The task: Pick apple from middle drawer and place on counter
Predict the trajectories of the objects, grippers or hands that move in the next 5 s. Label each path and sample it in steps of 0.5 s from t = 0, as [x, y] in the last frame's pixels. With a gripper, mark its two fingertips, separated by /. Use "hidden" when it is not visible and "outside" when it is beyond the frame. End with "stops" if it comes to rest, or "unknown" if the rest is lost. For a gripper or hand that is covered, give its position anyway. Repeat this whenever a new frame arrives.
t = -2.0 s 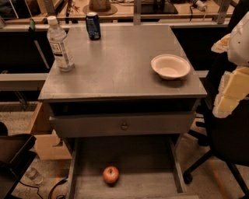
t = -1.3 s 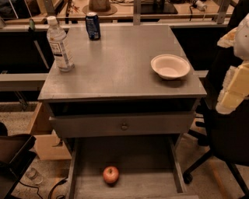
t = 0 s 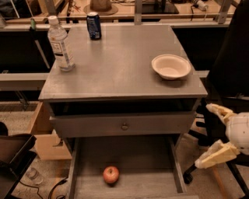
robot gripper: [207, 106]/[196, 165] [199, 123]/[196, 186] [195, 126]/[195, 192] [184, 129]/[185, 190] [162, 136]/[159, 188] [147, 138]/[143, 185] [135, 141]/[131, 186] [122, 146]/[119, 189] [113, 149]/[112, 192] [108, 151]/[109, 193] [107, 152]/[107, 194]

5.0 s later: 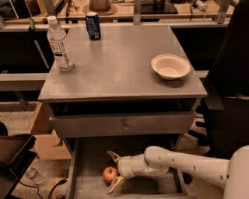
robot gripper: [107, 152]/[107, 194] [106, 154]/[106, 194] [105, 159]/[104, 192] [104, 162]/[103, 189] [102, 165]/[103, 187] [101, 168]/[102, 185] [100, 168]/[101, 185] [101, 164]/[102, 189] [105, 156]/[105, 196] [105, 158]/[105, 195] [103, 164]/[102, 192]

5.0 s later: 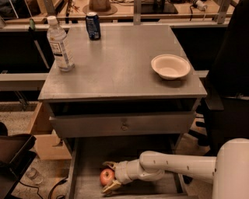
red apple: [108, 178] [107, 178] [106, 178] [108, 177] [113, 165] [121, 149] [130, 135] [140, 128] [143, 120] [143, 113] [142, 108]
robot gripper: [103, 164]/[102, 192] [102, 167]/[101, 190] [101, 169]/[100, 188] [101, 169]/[102, 189] [107, 156]/[107, 176] [115, 140]/[114, 160] [124, 125]/[121, 145] [134, 116]/[128, 139] [138, 106]/[128, 131] [141, 99]/[127, 121] [140, 94]/[125, 116]

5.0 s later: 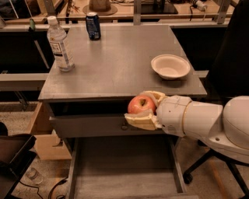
red apple: [142, 108] [144, 86] [148, 61] [129, 49] [113, 32] [113, 27] [117, 28] [124, 37] [128, 43] [129, 49] [129, 51]
robot gripper: [140, 94]/[125, 116] [141, 73]/[128, 92] [145, 51]/[135, 66] [125, 41]/[118, 54] [110, 23]/[103, 36] [110, 18]/[102, 31] [114, 20]/[107, 32] [121, 29]/[114, 40] [125, 35]/[118, 47] [126, 41]/[119, 52] [126, 42]/[119, 53]

